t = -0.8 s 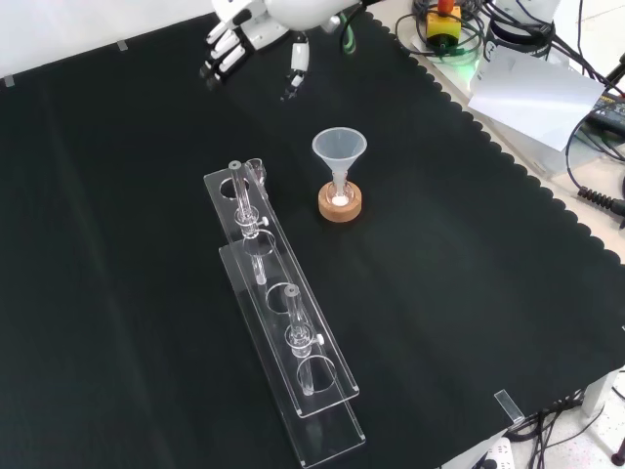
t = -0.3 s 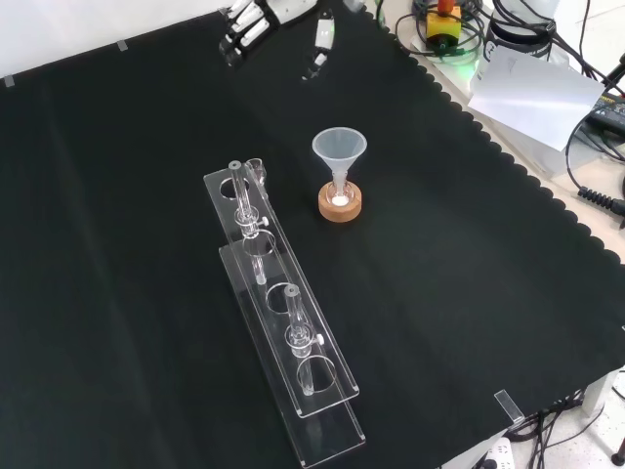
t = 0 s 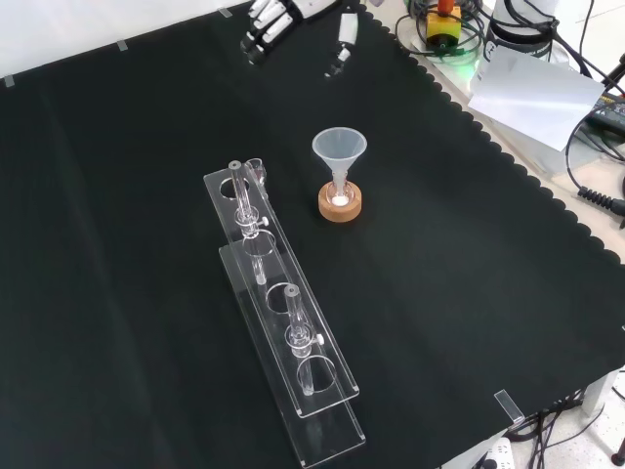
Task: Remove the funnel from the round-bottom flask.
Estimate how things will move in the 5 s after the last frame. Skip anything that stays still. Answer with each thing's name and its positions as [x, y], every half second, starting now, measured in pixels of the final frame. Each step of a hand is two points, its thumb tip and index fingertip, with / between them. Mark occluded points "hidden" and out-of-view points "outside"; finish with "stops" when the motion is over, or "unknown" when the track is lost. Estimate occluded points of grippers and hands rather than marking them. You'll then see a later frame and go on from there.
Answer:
translucent plastic funnel: [339, 153] [339, 153] [339, 153] [339, 153] [339, 153] [339, 153] [339, 153] [341, 153] [343, 153] [344, 149] [340, 133]
white five-fingered robot hand: [329, 76]/[254, 63] [378, 86]/[297, 87] [388, 104]/[300, 106] [389, 121]/[301, 125] [386, 136]/[299, 142] [382, 144]/[297, 152] [378, 150]/[295, 157] [377, 152]/[301, 159] [376, 153]/[306, 160] [374, 150]/[309, 158] [370, 136]/[304, 142]

